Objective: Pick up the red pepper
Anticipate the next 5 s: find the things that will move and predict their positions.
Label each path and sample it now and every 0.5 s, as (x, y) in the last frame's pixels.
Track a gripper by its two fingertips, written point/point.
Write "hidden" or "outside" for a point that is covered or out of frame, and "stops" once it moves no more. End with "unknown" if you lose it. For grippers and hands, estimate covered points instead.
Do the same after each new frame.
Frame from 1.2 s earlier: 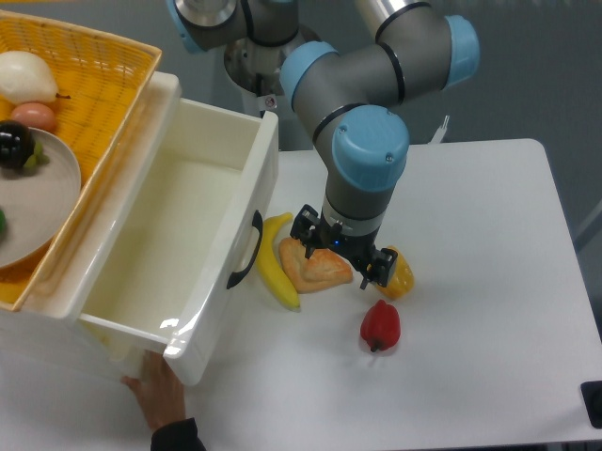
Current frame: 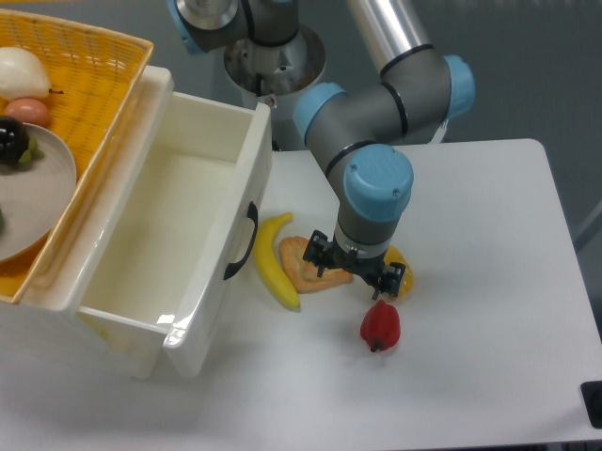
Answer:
red bell pepper: (380, 325) (380, 325) (380, 325) (380, 325) (380, 325) (380, 325) (379, 327) (378, 327) (368, 308) (343, 274) (313, 252)
gripper: (373, 292)/(323, 271) (385, 306)/(334, 295) (400, 319)/(348, 314) (402, 329)/(353, 316) (401, 334)/(353, 319) (403, 335)/(355, 320) (401, 335)/(356, 321) (390, 333)/(366, 326) (384, 319)/(361, 307) (360, 283)/(338, 266) (326, 261)/(308, 241)

